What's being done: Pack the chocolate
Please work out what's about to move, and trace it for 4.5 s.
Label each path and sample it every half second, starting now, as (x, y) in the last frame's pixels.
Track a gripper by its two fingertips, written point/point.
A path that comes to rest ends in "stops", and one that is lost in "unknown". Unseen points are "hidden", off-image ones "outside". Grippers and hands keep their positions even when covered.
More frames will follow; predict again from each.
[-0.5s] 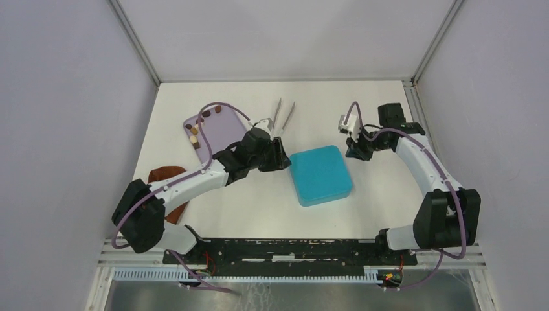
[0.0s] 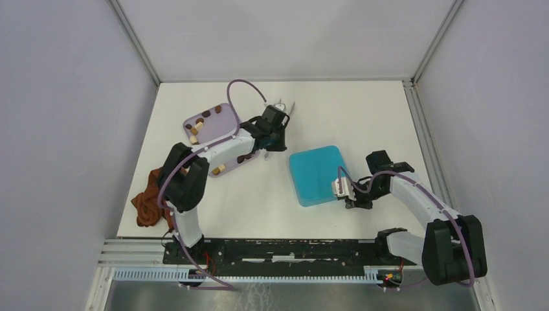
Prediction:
teal square box: (320, 175) (320, 162) (319, 148) (320, 137) (325, 141) (341, 154) stops
robot's left gripper: (283, 148)/(284, 148) (291, 168)/(292, 168) (304, 174)/(308, 175) (291, 131)/(306, 130) (299, 145)/(309, 144) (325, 174)/(335, 176) (280, 137)/(300, 139) (242, 125)/(267, 126) (226, 122)/(251, 124) (218, 126)/(242, 128)
robot's right gripper: (345, 206)/(345, 206) (342, 166)/(342, 166) (353, 135)/(363, 121) (338, 135)/(352, 133) (334, 139)/(346, 141) (347, 146)/(360, 145) (368, 135)/(385, 120) (379, 102)/(403, 86) (386, 88)/(413, 80) (383, 91)/(410, 82)

